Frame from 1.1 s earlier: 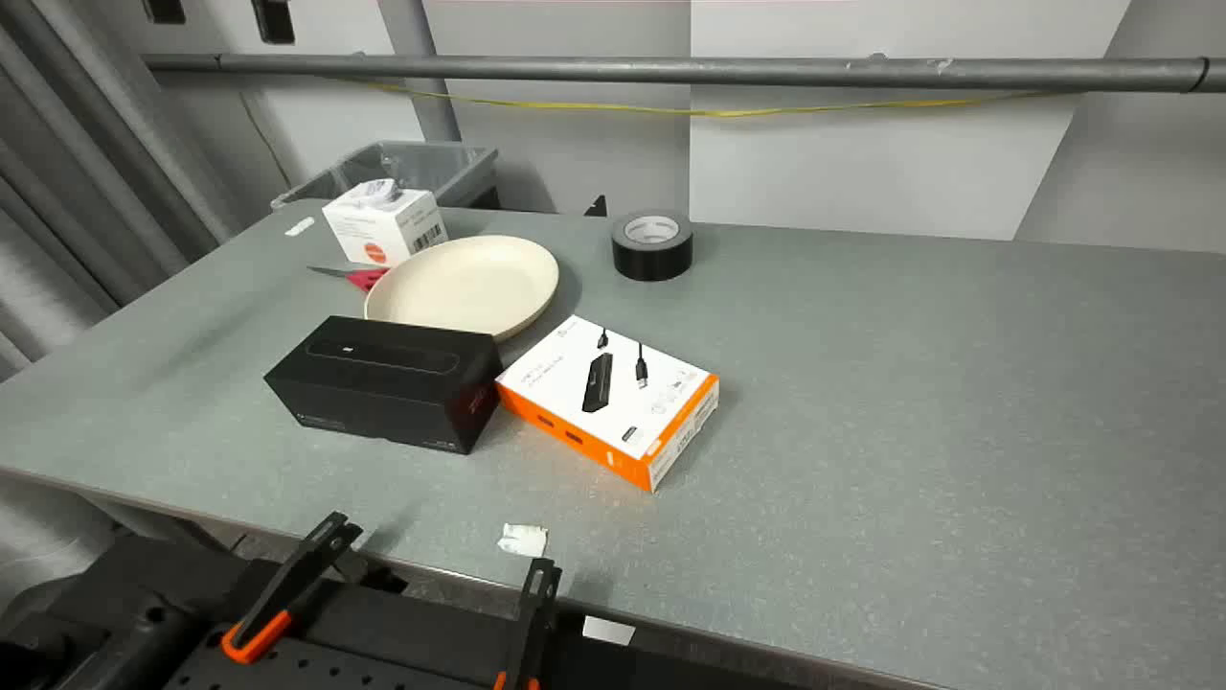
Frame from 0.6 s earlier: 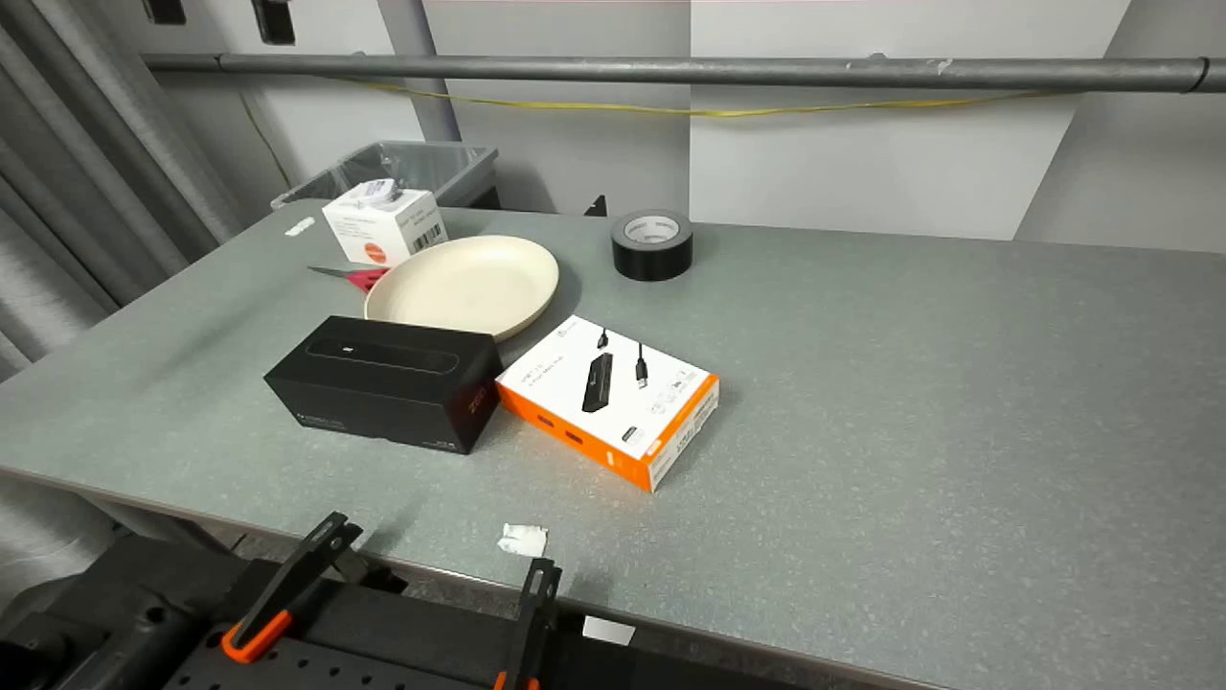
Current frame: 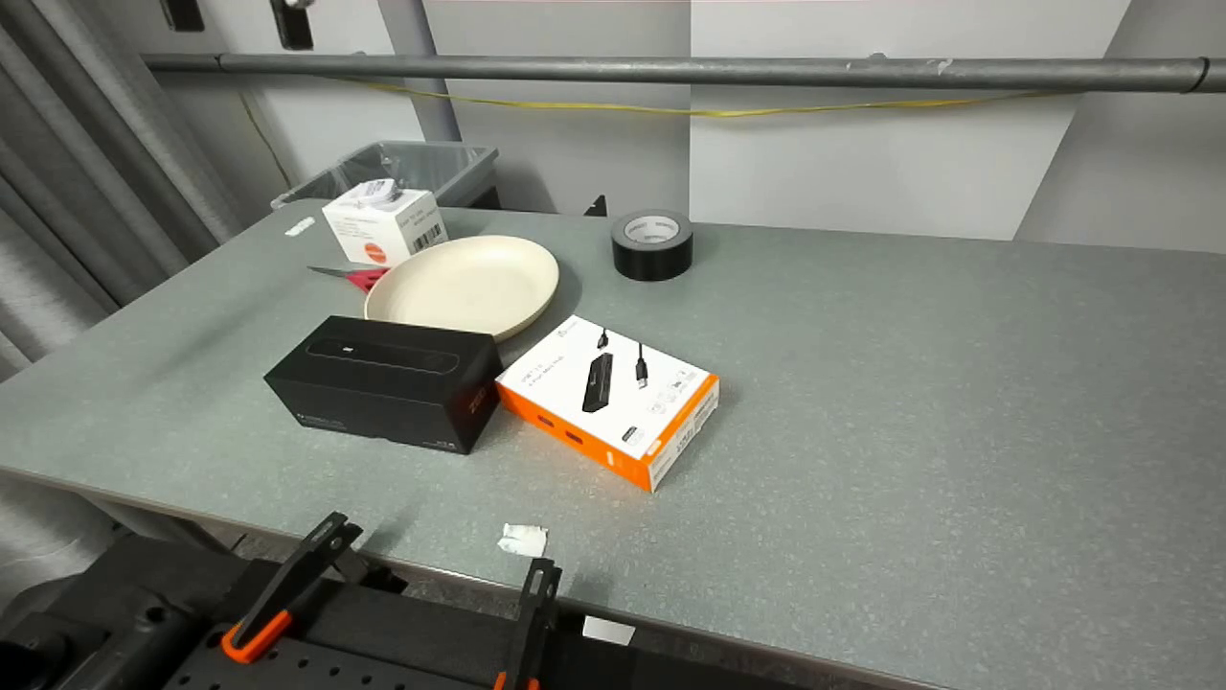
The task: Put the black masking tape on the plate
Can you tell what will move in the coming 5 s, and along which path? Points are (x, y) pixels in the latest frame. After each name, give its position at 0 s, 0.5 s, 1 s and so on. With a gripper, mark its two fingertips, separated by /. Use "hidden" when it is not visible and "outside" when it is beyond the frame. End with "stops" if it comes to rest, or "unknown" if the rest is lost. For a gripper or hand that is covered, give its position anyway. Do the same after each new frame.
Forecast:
black tape roll: (651, 245) (651, 245) (651, 245) (651, 245) (651, 245) (651, 245) (651, 245) (651, 245) (651, 242) (651, 237) (615, 193)
gripper: (302, 46)/(203, 32) (496, 90)/(412, 83) (578, 98)/(504, 90) (578, 95)/(504, 88) (592, 114)/(521, 106) (632, 160)/(569, 153) (648, 193)/(589, 186) (656, 216)/(599, 208) (652, 235)/(602, 227) (634, 228)/(615, 226) (605, 179)/(590, 178)

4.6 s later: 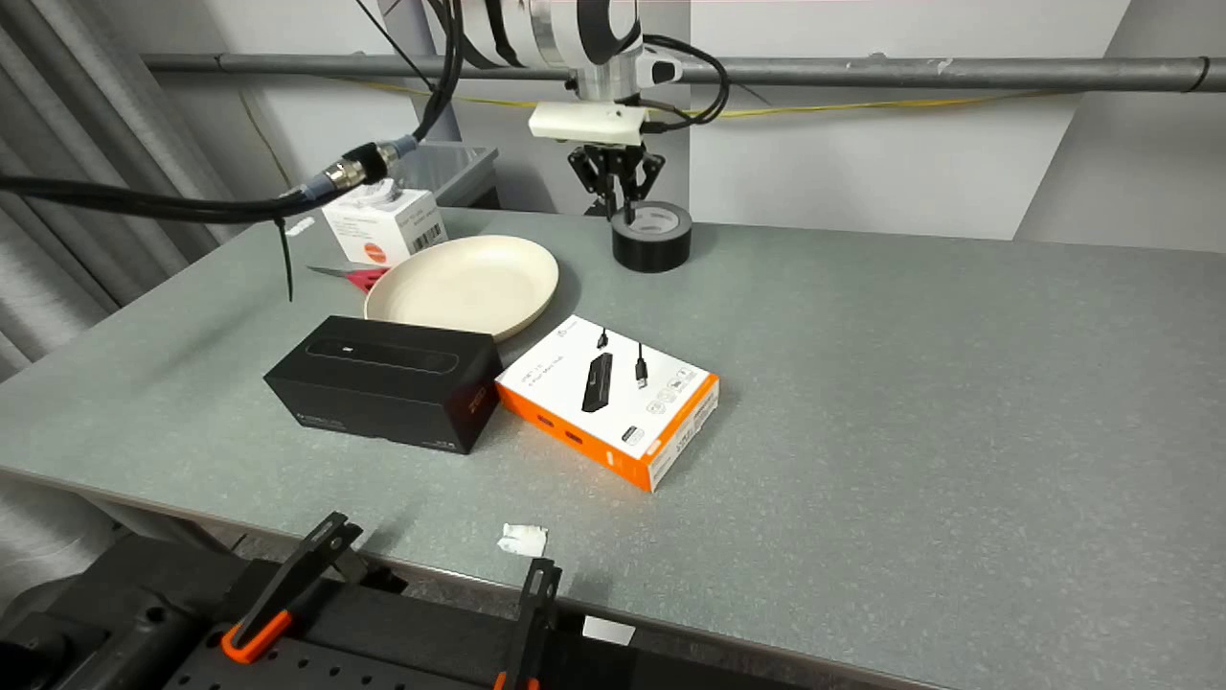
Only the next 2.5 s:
black tape roll: (651, 236) (606, 182) (563, 216) (519, 257) (487, 288) (487, 288)
gripper: (631, 223)/(615, 220) (590, 168)/(574, 167) (487, 196)/(469, 197) (460, 281)/(442, 285) (459, 277)/(421, 286) (463, 243)/(396, 259)

